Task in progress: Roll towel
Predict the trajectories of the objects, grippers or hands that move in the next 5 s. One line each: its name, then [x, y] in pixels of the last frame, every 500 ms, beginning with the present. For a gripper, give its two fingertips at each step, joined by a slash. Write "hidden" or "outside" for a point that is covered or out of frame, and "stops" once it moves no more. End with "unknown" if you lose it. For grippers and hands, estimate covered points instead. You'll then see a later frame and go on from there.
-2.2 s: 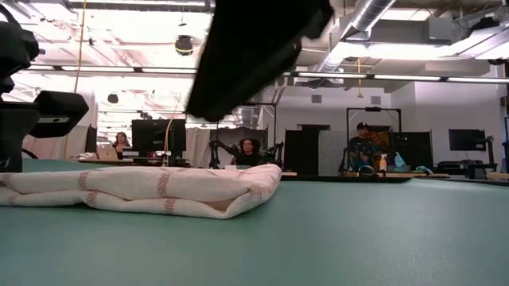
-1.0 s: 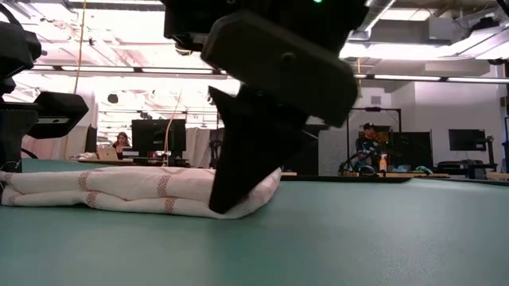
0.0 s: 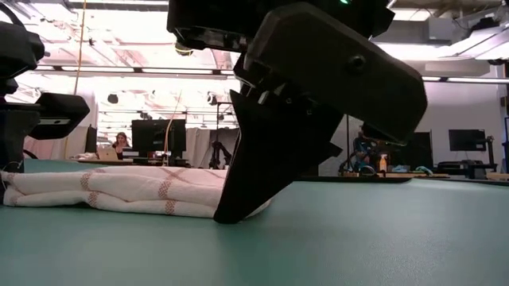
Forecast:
white towel with red checks: [142, 190] [153, 191] [189, 118] [208, 73] [237, 94] [226, 102] [234, 109] [241, 112] [234, 135] [223, 150] [216, 165]
robot's left gripper: [7, 211]/[3, 212] [14, 208]/[13, 208] [115, 43]/[115, 43] outside outside [192, 27]/[192, 27] [203, 49]/[203, 49] [196, 65]/[196, 64] [147, 113]/[147, 113] [113, 142]/[113, 142] [129, 150]/[129, 150]
robot's right gripper: [240, 284]/[240, 254] [275, 268]/[275, 266] [250, 61]/[250, 61] outside [282, 2]/[282, 1] [288, 33]/[288, 33] [285, 45]/[285, 45] [289, 58]/[289, 58] [312, 97]/[312, 97] [322, 136]/[322, 136] [308, 158]/[308, 158]

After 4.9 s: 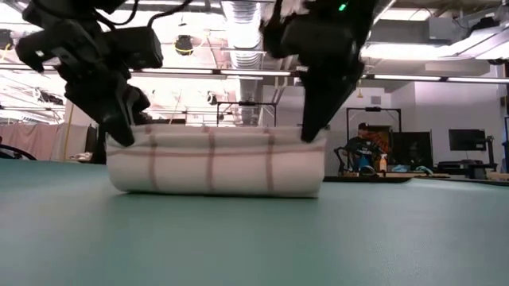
white towel with red checks: [216, 161] [216, 180] [216, 181] [216, 183] stops
robot's left gripper: [124, 147]/[123, 147] [128, 180]/[128, 180] [126, 178]/[124, 178] [149, 135]/[140, 133] [151, 172]/[151, 172] [142, 186]/[142, 186] stops
robot's right gripper: [309, 149]/[309, 149] [306, 184]/[306, 184] [306, 211]/[306, 210] [302, 214]/[302, 214] [302, 215]/[302, 215] [298, 195]/[299, 191] [286, 146]/[276, 142] [288, 189]/[284, 178] [283, 181]/[281, 171] [303, 207]/[299, 191] [308, 219]/[309, 207]

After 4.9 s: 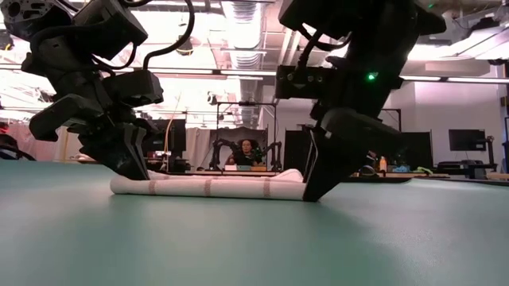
white towel with red checks: [216, 185] [208, 186] [202, 183] [193, 178] [179, 181] [177, 180] stops
robot's left gripper: [140, 186]/[140, 186] [126, 189]/[126, 189] [111, 188]/[111, 188] [88, 190]/[88, 190] [80, 186]/[80, 186] [59, 131]/[59, 131] [104, 117]/[104, 117] [59, 165]/[59, 165] [101, 151]/[101, 151] [92, 116]/[92, 116] [93, 179]/[93, 179]
robot's right gripper: [305, 217]/[303, 202] [308, 214]/[308, 213] [298, 193]/[298, 194] [283, 156]/[283, 157] [282, 195]/[282, 195] [285, 203]/[286, 204] [281, 203]/[282, 203] [275, 202]/[276, 202] [274, 201]/[275, 202] [273, 201]/[273, 201] [268, 200]/[268, 200]

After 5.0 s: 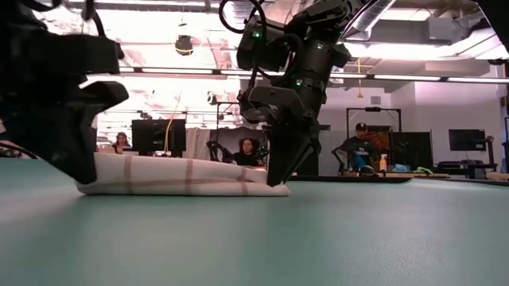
robot's left gripper: [93, 179]/[93, 179] [116, 150]/[116, 150] [133, 115]/[133, 115] [123, 147]/[123, 147] [111, 184]/[111, 184] [90, 212]/[90, 212] [76, 212]/[76, 212] [73, 158]/[73, 158] [116, 103]/[116, 103] [160, 86]/[160, 86] [156, 142]/[156, 142]
robot's right gripper: [268, 200]/[268, 200] [267, 199]/[268, 200] [267, 199]/[268, 199] [267, 199]/[267, 199] [267, 199]/[267, 199] [268, 186]/[269, 187] [260, 184]/[261, 184] [261, 189]/[262, 189] [254, 186]/[255, 186] [251, 183]/[252, 184] [250, 183]/[251, 183]

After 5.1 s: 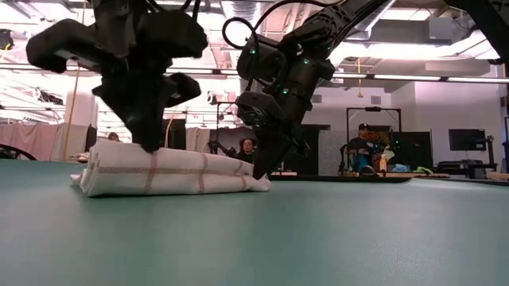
robot's left gripper: [154, 147]/[154, 147] [149, 154]/[149, 154] [122, 179]/[122, 179] [114, 190]/[114, 190] [124, 185]/[124, 185] [122, 184]/[122, 184] [132, 183]/[132, 183] [132, 184]/[132, 184] [163, 102]/[163, 102] [132, 138]/[132, 138] [104, 170]/[104, 170]
robot's right gripper: [250, 183]/[251, 183] [250, 183]/[251, 183] [250, 182]/[251, 183] [247, 159]/[250, 162] [243, 131]/[242, 133] [233, 132]/[232, 133] [227, 137]/[227, 137] [230, 181]/[229, 181] [236, 188]/[236, 188] stops

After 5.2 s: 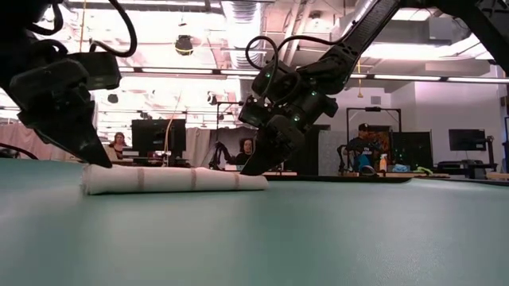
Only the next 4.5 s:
robot's left gripper: [102, 171]/[102, 171] [81, 196]/[81, 196] stops
robot's right gripper: [237, 190]/[237, 190] [235, 188]/[235, 188] [236, 139]/[231, 139] [250, 180]/[228, 165] [250, 198]/[235, 186] [250, 192]/[238, 180] [248, 173]/[236, 161] [249, 174]/[234, 160] [243, 168]/[224, 151] [243, 192]/[223, 175]

